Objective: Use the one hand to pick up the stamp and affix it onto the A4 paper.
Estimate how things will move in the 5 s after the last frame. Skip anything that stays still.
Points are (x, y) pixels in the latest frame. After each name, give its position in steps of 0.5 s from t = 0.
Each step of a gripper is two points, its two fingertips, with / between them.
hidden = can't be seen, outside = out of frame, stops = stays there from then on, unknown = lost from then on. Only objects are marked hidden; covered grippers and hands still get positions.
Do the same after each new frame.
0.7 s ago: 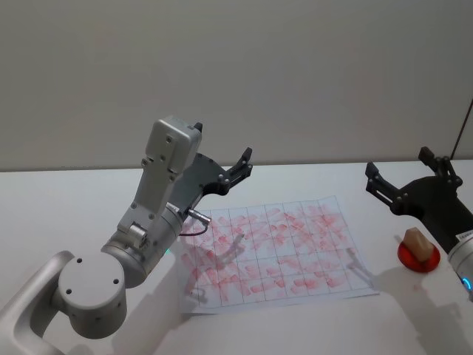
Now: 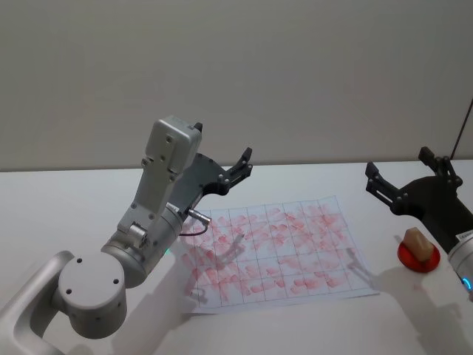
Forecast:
wooden stamp: (418, 245) (418, 245) (418, 245) (418, 245) (418, 245) (418, 245) (418, 245) (417, 245) (415, 244) (413, 243) (391, 233)
robot's right gripper: (369, 170)/(419, 154) (369, 170)/(419, 154) (371, 178)/(422, 164) (395, 218)/(447, 208) (415, 243)/(467, 236) (418, 248)/(469, 241) (403, 243)/(451, 233) (389, 241)/(433, 230) (392, 238)/(418, 231) (399, 236)/(409, 233) (392, 217)/(402, 213)

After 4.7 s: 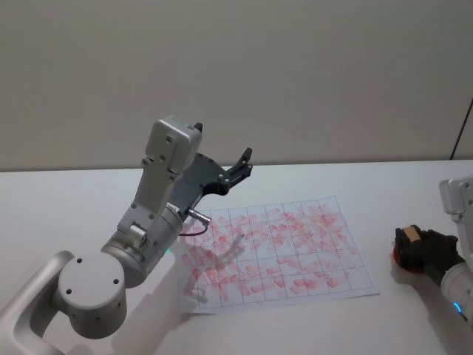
wooden stamp: (412, 243) (378, 227) (344, 211) (309, 229) (299, 244) (308, 244) (345, 238) (382, 231) (413, 229) (414, 240) (412, 242)
robot's right gripper: (399, 234)/(409, 232) (382, 204)/(392, 200) (335, 190)/(344, 185) (294, 225)/(302, 220) (284, 245)/(292, 239) (290, 239)/(298, 233) (326, 198)/(334, 193) (382, 206)/(392, 202) (399, 221)/(409, 218) (401, 233)/(411, 230) (396, 237)/(406, 234)

